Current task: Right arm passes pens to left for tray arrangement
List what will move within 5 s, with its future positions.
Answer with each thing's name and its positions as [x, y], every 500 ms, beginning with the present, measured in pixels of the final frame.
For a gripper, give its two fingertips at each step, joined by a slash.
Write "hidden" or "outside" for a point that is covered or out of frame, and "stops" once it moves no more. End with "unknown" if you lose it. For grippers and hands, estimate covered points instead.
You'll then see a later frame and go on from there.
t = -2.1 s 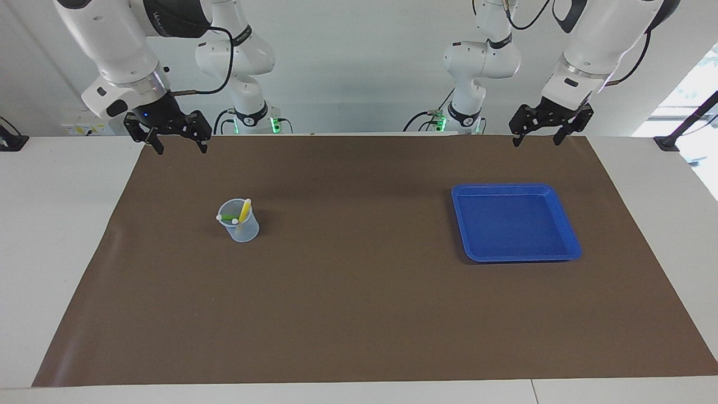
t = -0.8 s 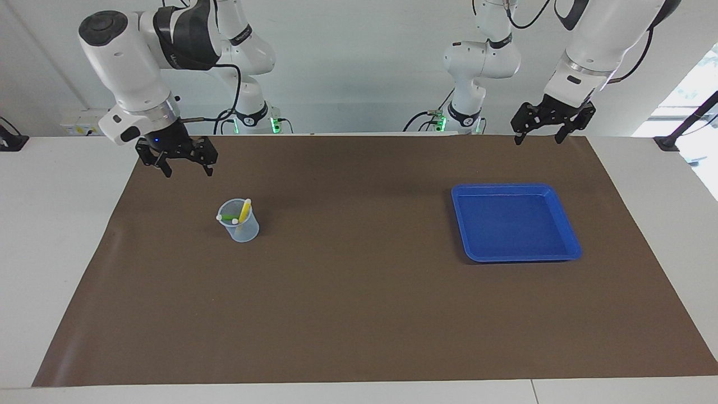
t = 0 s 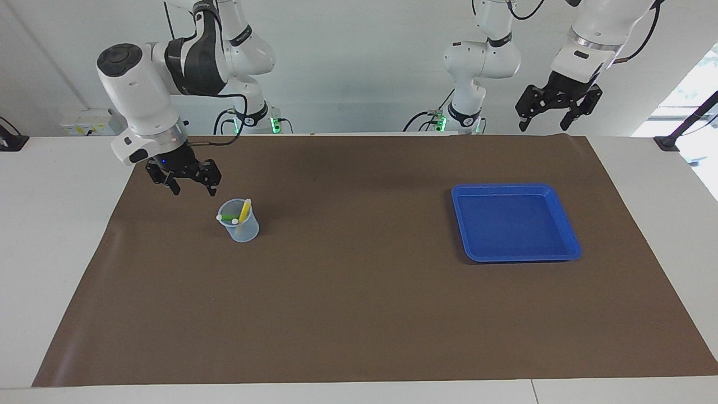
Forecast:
green pen: [231, 218] [231, 218] [231, 218] hidden hidden hidden [228, 200] [229, 185] [288, 176] [362, 160] [406, 143]
robot's left gripper: [526, 122]/[564, 120] [519, 119]/[556, 117] [516, 117]/[552, 115] [517, 119]/[553, 117] [517, 119]/[553, 117] [517, 119]/[553, 118] [517, 119]/[552, 117] [502, 119]/[533, 117] [487, 134]/[498, 124] [472, 135]/[472, 119] [455, 139]/[450, 118]
robot's right gripper: [187, 206]/[217, 209] [199, 215]/[223, 219] [206, 219]/[228, 223] [215, 222]/[226, 224] [223, 222]/[229, 223] [218, 217]/[224, 218] [208, 193]/[214, 195] [233, 182]/[239, 183] [299, 173]/[302, 175] [357, 155]/[360, 158] [389, 142]/[392, 146]

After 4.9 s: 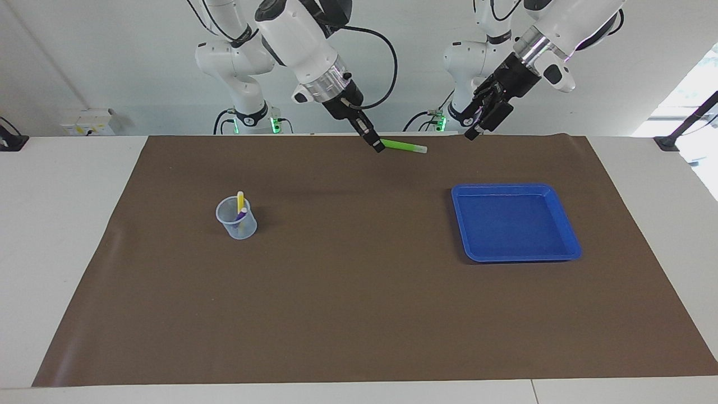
green pen: [402, 146] [419, 136] [423, 134] [423, 134] [423, 133] [423, 132] [428, 134] [440, 137] [453, 142] [474, 158] [498, 201]
robot's left gripper: [465, 138]/[460, 118] [441, 143]/[433, 120] [434, 150]/[426, 125] [431, 149]/[424, 127] [431, 145]/[425, 126] [429, 140]/[427, 136] [430, 140]/[428, 136] [434, 142]/[431, 137] [463, 153]/[462, 148] [490, 175]/[493, 172] [499, 210]/[504, 209]
robot's right gripper: [385, 144]/[387, 148] [398, 136]/[401, 139] [400, 134]/[403, 137] [400, 134]/[403, 137] [401, 133]/[403, 137] [402, 132]/[404, 136] [401, 132]/[405, 136] [369, 139]/[385, 155] [298, 162]/[325, 174] [244, 180]/[277, 182] [229, 204]/[261, 203]

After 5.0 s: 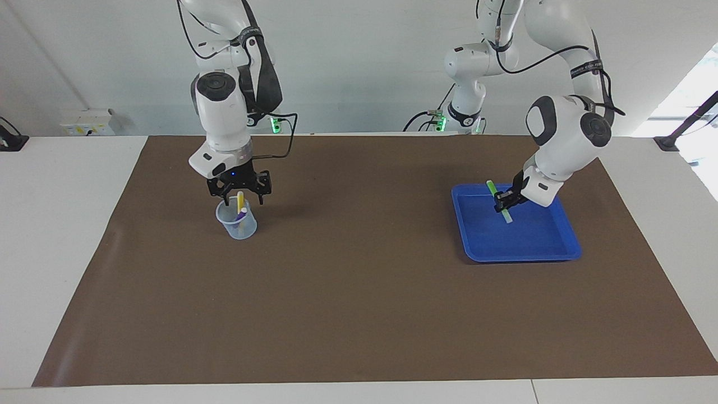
green pen: [499, 202] [497, 218] [493, 224] [491, 227] stops
purple pen: [240, 217] [240, 217] [238, 218] [229, 218] [215, 203] [236, 183] [308, 178] [366, 172] [404, 163] [414, 154] [416, 150]
yellow pen: [240, 205] [240, 205] hidden [234, 218] [230, 219] stops
robot's left gripper: [499, 211]/[504, 210] [496, 228]/[501, 228] [491, 234]/[496, 234] [488, 235]/[499, 234] [482, 233]/[510, 232] [484, 228]/[512, 226] [489, 200]/[516, 193] [480, 166]/[491, 146] [455, 153]/[449, 127] [440, 153]/[428, 129] [442, 161]/[426, 139]
robot's right gripper: [229, 204]/[260, 203] [227, 214]/[254, 212] [234, 216]/[241, 215] [230, 217]/[236, 216] [203, 192]/[210, 192] [217, 175]/[225, 175] [289, 171]/[293, 172] [363, 163]/[366, 165] [397, 152]/[400, 154] [401, 144]/[405, 147] [401, 144]/[405, 147]

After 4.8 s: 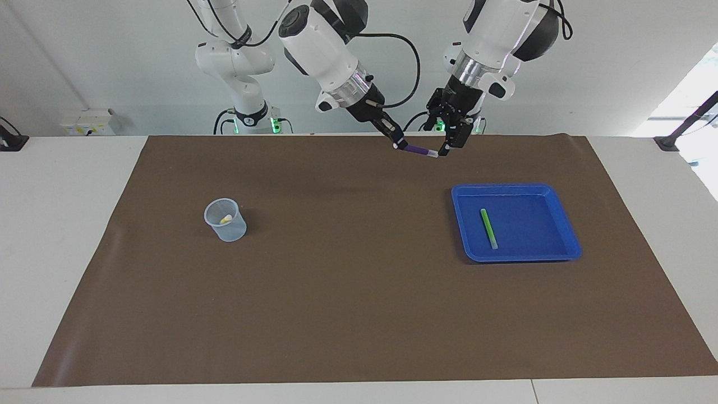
purple pen: [416, 150] [416, 150] [416, 150] [416, 152] [418, 153] [421, 154] [442, 160] [477, 167] [501, 193] [517, 214] [520, 225]
robot's left gripper: [442, 155]/[427, 132] [436, 163]/[420, 140] [432, 164]/[419, 142] [425, 161]/[420, 152] [423, 159]/[420, 155] [427, 162]/[425, 157] [456, 170]/[454, 166] [493, 184]/[495, 181] [516, 216]/[521, 215] [523, 231]/[528, 231] [522, 233]/[528, 232]
robot's right gripper: [401, 144]/[405, 147] [401, 144]/[405, 147] [401, 144]/[405, 147] [401, 144]/[405, 147] [401, 145]/[405, 148] [357, 151]/[379, 163] [280, 179]/[312, 184] [234, 203]/[269, 204] [219, 218]/[247, 219] [214, 220]/[238, 221] [221, 221]/[227, 222]

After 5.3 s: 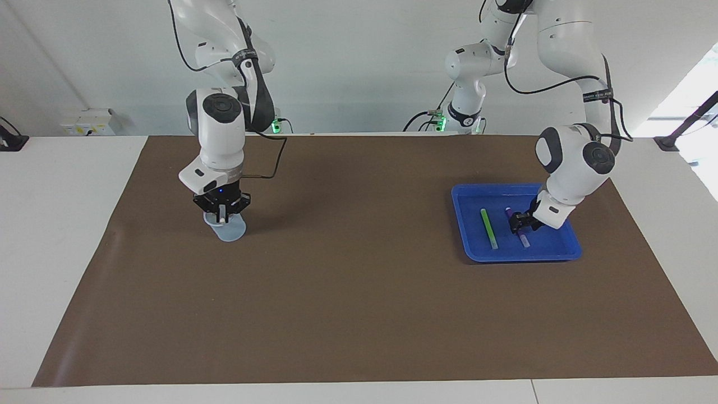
yellow pen: [223, 221] [216, 215] [241, 190] [305, 183] [375, 166] [414, 148] [421, 146] stops
robot's left gripper: [516, 233]/[533, 230] [513, 233]/[538, 228] [515, 223]/[539, 219] [504, 200]/[521, 188] [479, 184]/[477, 162] [471, 168]/[453, 145] [455, 142]/[436, 121] [432, 146]/[415, 126] [434, 153]/[415, 134] [435, 158]/[416, 139] [433, 164]/[416, 147]
robot's right gripper: [219, 221]/[226, 221] [203, 200]/[211, 201] [230, 183]/[237, 183] [288, 179]/[292, 180] [353, 162]/[355, 165] [394, 143]/[397, 146] stops

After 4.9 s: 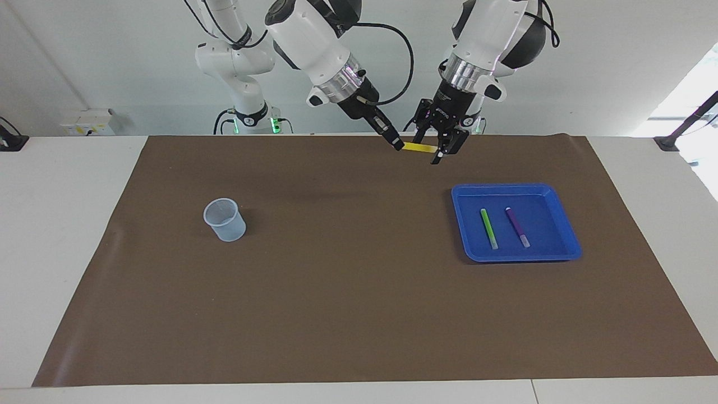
yellow pen: [421, 147] [421, 147] [421, 148] [419, 149] [421, 150] [449, 160] [485, 178] [518, 199] [532, 215] [533, 221] [533, 221]
robot's left gripper: [434, 163]/[416, 146] [433, 163]/[416, 146] [427, 160]/[419, 152] [424, 157]/[420, 153] [429, 158]/[424, 154] [455, 168]/[451, 163] [491, 189]/[489, 184] [521, 208]/[523, 205] [533, 226]/[539, 225] stops
robot's right gripper: [398, 144]/[401, 147] [398, 144]/[401, 147] [398, 145]/[401, 148] [397, 146]/[400, 150] [334, 173]/[355, 181] [246, 201]/[277, 206] [172, 204]/[207, 208] [138, 183]/[179, 185] [135, 156]/[176, 159] stops

